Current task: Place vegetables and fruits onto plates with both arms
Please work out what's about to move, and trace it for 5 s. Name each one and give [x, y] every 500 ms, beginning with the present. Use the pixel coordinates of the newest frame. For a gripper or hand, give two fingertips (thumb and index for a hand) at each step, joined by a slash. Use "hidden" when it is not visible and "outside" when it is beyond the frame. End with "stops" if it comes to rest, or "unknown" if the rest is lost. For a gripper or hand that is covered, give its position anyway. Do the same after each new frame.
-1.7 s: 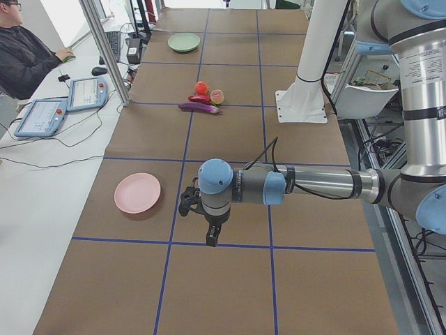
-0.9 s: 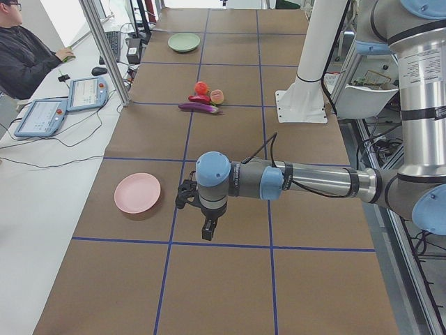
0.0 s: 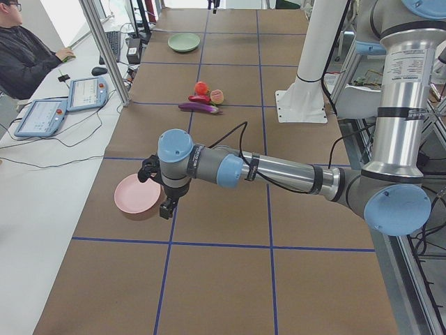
round red fruit: [201, 89] [201, 89] [201, 89] [201, 89] [201, 89] [201, 89] [199, 86] [195, 80] [189, 64] [188, 46] [188, 37]
person's hand: [70, 50]/[75, 56] [71, 51]/[75, 56] [71, 51]/[76, 56] [71, 51]/[76, 56] [71, 51]/[76, 57] [71, 53]/[76, 57] [66, 54]/[71, 58] [55, 55]/[60, 62] outside outside outside
robot's left gripper: [170, 215]/[183, 194] [163, 215]/[178, 194] [163, 215]/[178, 195] [163, 214]/[178, 194] [164, 215]/[179, 195] [165, 215]/[180, 195] [165, 214]/[180, 195] [164, 214]/[179, 194] [162, 211]/[177, 192] [160, 209]/[176, 190] [160, 208]/[176, 189]
robot's right gripper: [214, 16]/[209, 12] [207, 23]/[202, 20] [200, 46]/[197, 41] [201, 67]/[199, 60] [200, 85]/[199, 76] [201, 91]/[200, 81] [202, 96]/[200, 86] [199, 92]/[197, 83] [188, 69]/[186, 62] [188, 45]/[185, 39] [191, 44]/[187, 38]

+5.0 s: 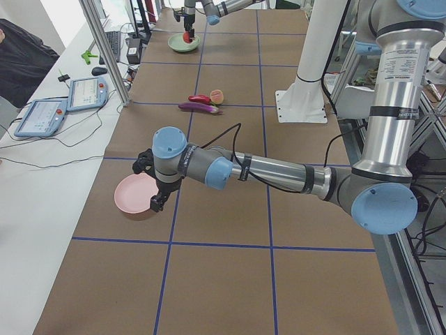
peach: [217, 97] [217, 97] [217, 97] [217, 97] [217, 97] [217, 97] [217, 97] [213, 91] [205, 76] [187, 45] [176, 30]
robot's right gripper: [191, 44]/[187, 38] [187, 43]/[186, 37] [186, 45]/[187, 41] [199, 68]/[200, 61] [216, 89]/[215, 80] [222, 98]/[220, 88] [220, 102]/[218, 91] [218, 104]/[215, 95] [209, 87]/[206, 78] [188, 49]/[185, 42] [178, 34]/[175, 29]

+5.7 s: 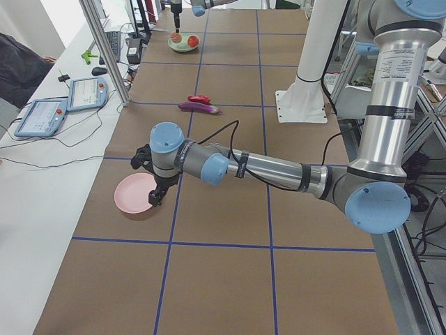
purple eggplant: [199, 107] [199, 107] [199, 107] [199, 107] [199, 107] [199, 107] [199, 107] [199, 107] [194, 105] [188, 102] [182, 102]
robot's left gripper: [159, 203]/[174, 184] [159, 203]/[174, 184] [157, 201]/[172, 181] [157, 171]/[167, 153] [173, 130]/[180, 115] [194, 117]/[199, 105] [207, 114]/[210, 102] [210, 114]/[212, 105] [210, 113]/[211, 106] [208, 111]/[209, 107] [192, 106]/[193, 101]
robot's right gripper: [178, 34]/[177, 28] [186, 20]/[187, 14] [214, 9]/[214, 3] [228, 7]/[227, 1] stops

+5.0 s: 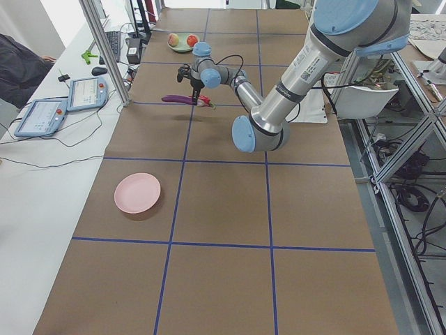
purple eggplant: [183, 100] [164, 129] [145, 158] [128, 185] [136, 186] stops
red chili pepper: [200, 100] [200, 100] [200, 100] [200, 100] [200, 100] [200, 100] [200, 100] [200, 100] [200, 100] [187, 107] [165, 119]
robot's left gripper: [194, 106]/[196, 101] [167, 120]/[169, 116] [141, 164]/[145, 159] [137, 192]/[142, 186] [132, 182]/[144, 168] [156, 134]/[163, 121] [187, 107]/[190, 96] [200, 105]/[203, 94] [202, 103]/[203, 98] [197, 99]/[198, 96] [171, 107]/[173, 103]

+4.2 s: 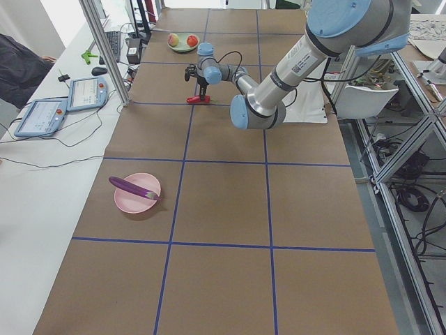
red chili pepper: [199, 100] [177, 112] [156, 125] [140, 158] [138, 174] [141, 180] [144, 185] stops
robot's left gripper: [202, 101]/[203, 97] [187, 98]/[188, 94] [159, 123]/[161, 119] [139, 163]/[143, 160] [137, 177]/[144, 171] [133, 175]/[146, 163] [138, 183]/[150, 165] [174, 220]/[182, 197] [207, 239]/[211, 214] [217, 235]/[219, 209] [217, 241]/[219, 215]

